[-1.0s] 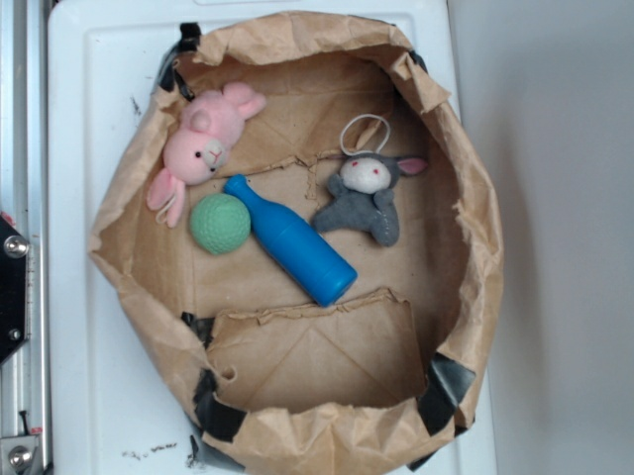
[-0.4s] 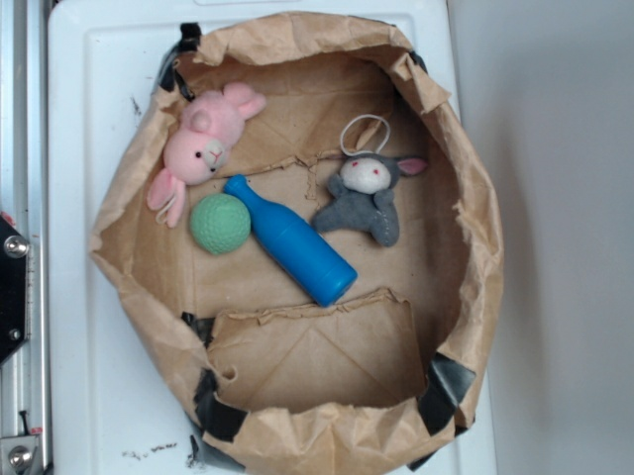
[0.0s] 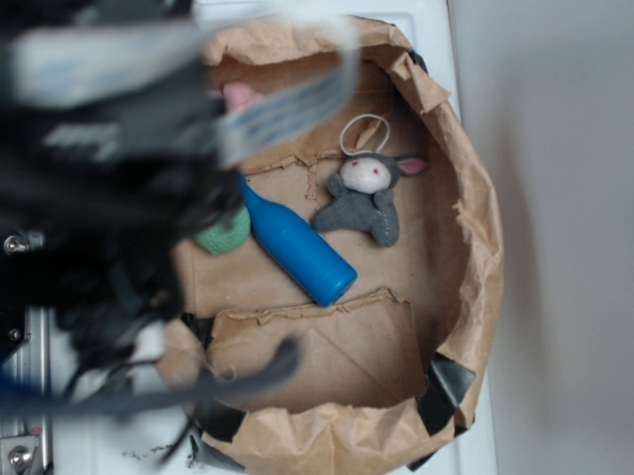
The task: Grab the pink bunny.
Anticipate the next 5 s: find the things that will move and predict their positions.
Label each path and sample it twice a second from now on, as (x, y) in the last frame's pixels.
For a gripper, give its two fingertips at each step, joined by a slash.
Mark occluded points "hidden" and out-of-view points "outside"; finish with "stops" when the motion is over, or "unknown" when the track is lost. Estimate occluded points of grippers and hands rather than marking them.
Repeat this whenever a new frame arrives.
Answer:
pink plush bunny: (203, 145) (203, 145) (203, 145) (203, 145) (203, 145) (204, 145) (205, 144) (207, 141) (216, 133) (209, 145) (200, 155)
green ball: (220, 224) (220, 224) (220, 224) (220, 224) (220, 224) (219, 223) (219, 222) (222, 226) (232, 229) (229, 236) (216, 235)
blue plastic bottle: (296, 245) (296, 245) (296, 245) (296, 245) (296, 245) (296, 245) (296, 245) (296, 246) (307, 237) (303, 242) (290, 256)
gray plush animal: (364, 197) (364, 197) (364, 197) (364, 197) (364, 197) (364, 197) (364, 197) (369, 195) (379, 192) stops
black robot gripper: outside (241, 104)/(238, 188) (241, 104)/(238, 188) (238, 111)/(234, 197) (258, 148)/(251, 233) (261, 133)/(272, 204) (265, 117)/(293, 176) (244, 129)/(282, 179) (259, 122)/(298, 168) (254, 127)/(297, 172) (225, 140)/(271, 182)

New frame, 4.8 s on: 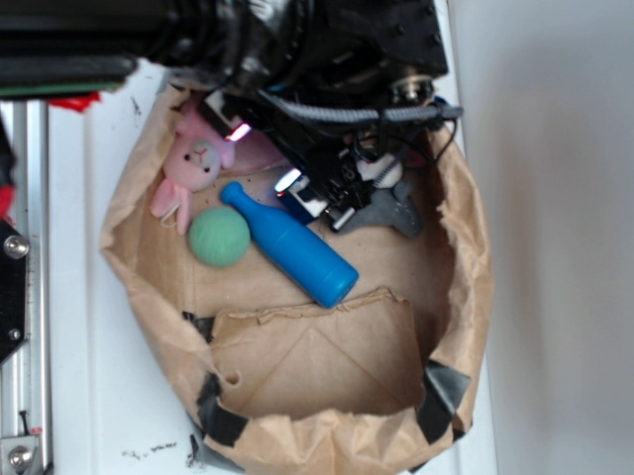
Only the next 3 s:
pink plush bunny: (201, 151) (198, 160) (200, 162) (204, 162) (224, 158) (246, 154) (252, 134)
green ball: (219, 237) (211, 233) (211, 233) (212, 234) (225, 234) (241, 237) (245, 236)
blue plastic bottle: (295, 249) (282, 266) (283, 266) (286, 262) (301, 254) (315, 248) (317, 247)
black robot gripper: (241, 135)/(285, 179) (200, 147)/(250, 187) (195, 153)/(247, 187) (202, 156)/(248, 183) (225, 148)/(248, 164) (249, 138)/(261, 151) (248, 104)/(253, 124)

